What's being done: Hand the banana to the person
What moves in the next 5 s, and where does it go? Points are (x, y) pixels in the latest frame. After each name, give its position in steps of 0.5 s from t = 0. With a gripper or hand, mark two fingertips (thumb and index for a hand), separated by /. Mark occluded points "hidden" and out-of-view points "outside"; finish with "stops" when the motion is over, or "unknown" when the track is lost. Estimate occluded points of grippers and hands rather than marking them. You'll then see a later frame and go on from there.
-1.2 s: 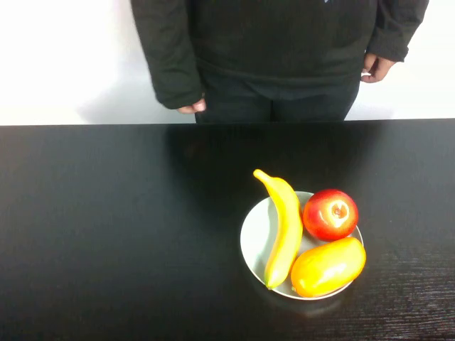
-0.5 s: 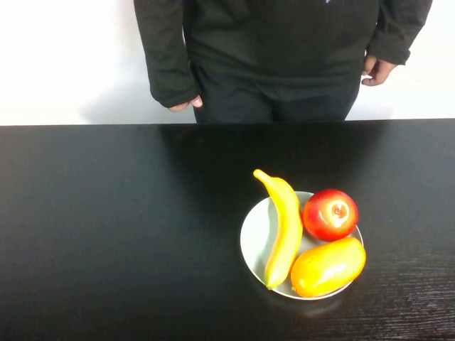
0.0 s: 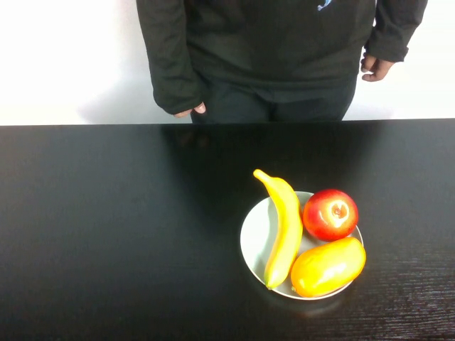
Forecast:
yellow banana: (287, 227) (287, 227) (287, 227) (287, 227) (287, 227) (287, 227) (286, 226) (282, 225) (301, 194) (296, 150) (265, 110)
hand on the left: (201, 111)/(183, 115) (177, 109)/(163, 113) (149, 106)/(139, 105) (170, 114)/(159, 114) (171, 111)/(161, 111) (177, 113)/(166, 113) (176, 112)/(165, 112) (176, 112)/(165, 112) (148, 101)/(171, 132) (147, 98)/(198, 148) (178, 104)/(238, 156)
hand on the right: (365, 69)/(363, 78) (345, 74)/(342, 80) (353, 70)/(350, 77) (355, 73)/(353, 80) (357, 76)/(356, 85) (357, 75)/(357, 84) (357, 75)/(357, 84) (358, 73)/(356, 81) outside outside outside
robot's right gripper: outside outside outside outside (309, 231)/(323, 230) (275, 240)/(306, 241) (270, 247)/(300, 250) (274, 254)/(293, 256) (280, 221)/(302, 223) (339, 171)/(366, 165) (282, 111)/(292, 89)

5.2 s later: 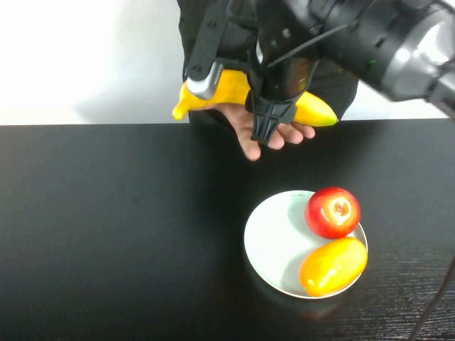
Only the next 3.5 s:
yellow banana: (253, 94) (247, 108) (241, 116) (236, 110) stops
hand on the left: (191, 107)/(254, 158) (215, 90)/(237, 134) (200, 99)/(230, 114) (205, 102)/(223, 104) (209, 103)/(226, 106) stops
robot's right gripper: (271, 114)/(279, 93) (268, 122)/(283, 87) (315, 38)/(317, 37) (376, 83)/(376, 83) outside outside outside outside

